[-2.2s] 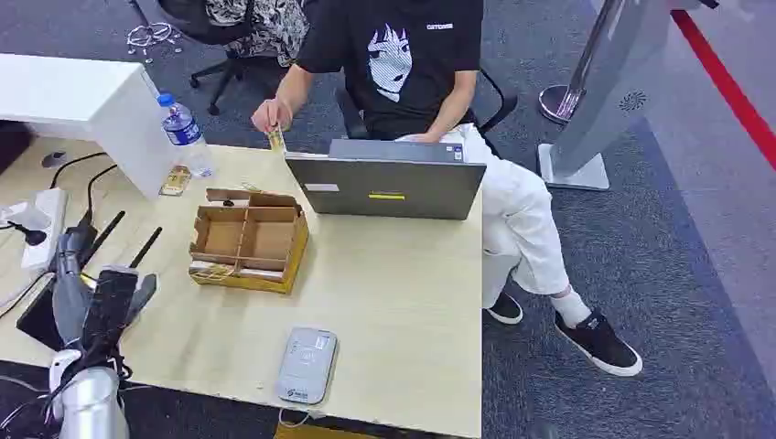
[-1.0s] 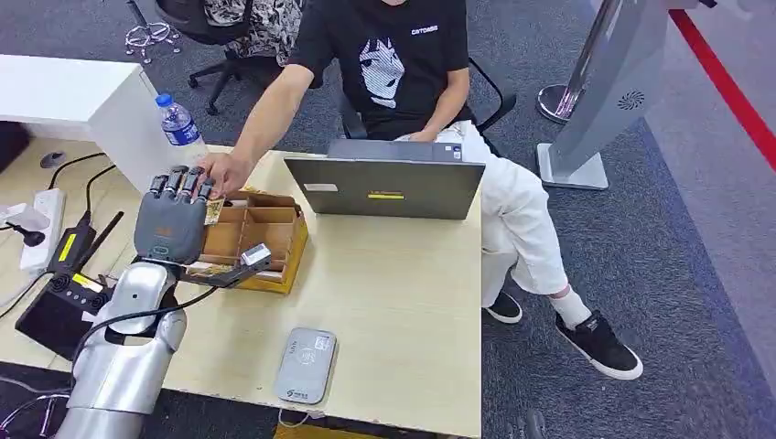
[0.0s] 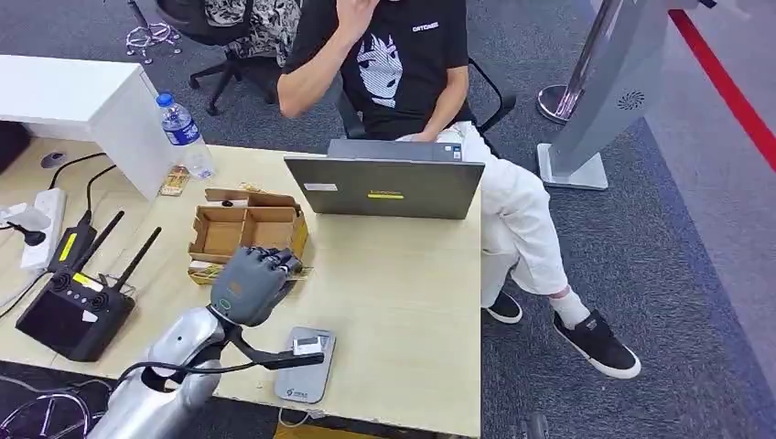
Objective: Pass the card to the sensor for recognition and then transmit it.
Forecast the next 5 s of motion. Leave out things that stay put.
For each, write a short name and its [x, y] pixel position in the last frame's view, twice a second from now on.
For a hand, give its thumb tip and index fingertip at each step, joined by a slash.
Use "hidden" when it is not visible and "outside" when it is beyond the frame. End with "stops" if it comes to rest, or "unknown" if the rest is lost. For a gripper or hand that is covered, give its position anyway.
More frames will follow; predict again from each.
small yellow card: [291, 270] [332, 317] [315, 332] [304, 337] [307, 342] [308, 344] [309, 274] [265, 247] [220, 219] [245, 190] [280, 168]
robot hand: [298, 267]/[291, 256] [339, 312]/[332, 300] [327, 323]/[325, 312] [316, 325]/[312, 314] [315, 335]/[310, 324] [318, 330]/[304, 319] [313, 261]/[293, 252] [268, 235]/[251, 227] [222, 209]/[209, 202] [228, 249]/[222, 215] [239, 294]/[240, 233]
human hand on the left: [375, 2]/[365, 0] [372, 4]/[363, 0] [372, 1]/[363, 0] [375, 4]/[361, 0] [417, 63]/[421, 75] [416, 64]/[420, 75] [290, 78]/[292, 86] [260, 131]/[255, 137] [230, 185]/[218, 188] [248, 178]/[239, 183] [272, 161]/[267, 168]

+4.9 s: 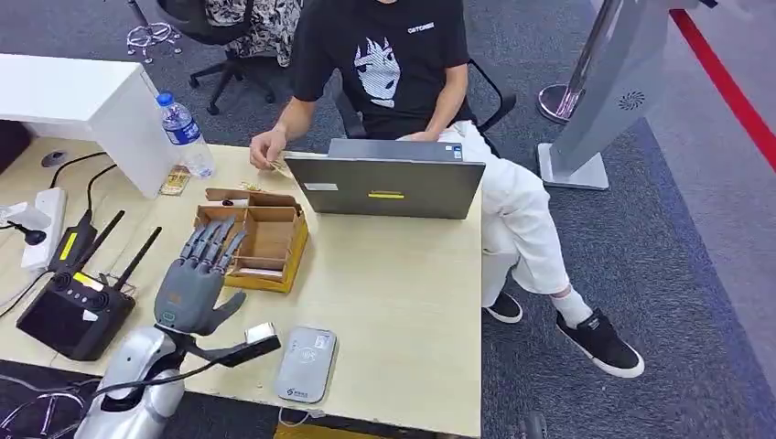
small yellow card: [279, 167] [283, 172] [287, 176] [289, 179] [291, 181] [291, 181] [291, 181] [291, 181] [292, 182] stops
robot hand: [242, 293]/[244, 233] [224, 295]/[227, 235] [205, 297]/[211, 236] [207, 294]/[214, 235] [212, 290]/[220, 235] [213, 280]/[219, 232] [204, 244]/[207, 209] [195, 207]/[195, 186] [184, 193]/[161, 165] [171, 194]/[112, 144] [164, 194]/[82, 132]
human hand on the left: [272, 160]/[267, 167] [275, 163]/[270, 172] [278, 166]/[273, 176] [283, 170]/[277, 180] [283, 177]/[272, 187] [275, 186]/[250, 193] [265, 180]/[226, 176] [256, 174]/[201, 160] [263, 175]/[216, 162] [282, 178]/[257, 177] [301, 173]/[288, 179]

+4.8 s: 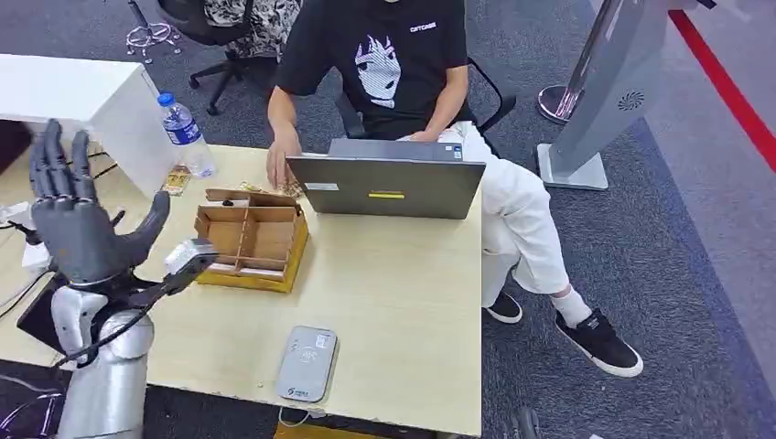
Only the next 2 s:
human hand on the left: [293, 181]/[281, 187] [312, 161]/[299, 169] [321, 150]/[307, 158] stops

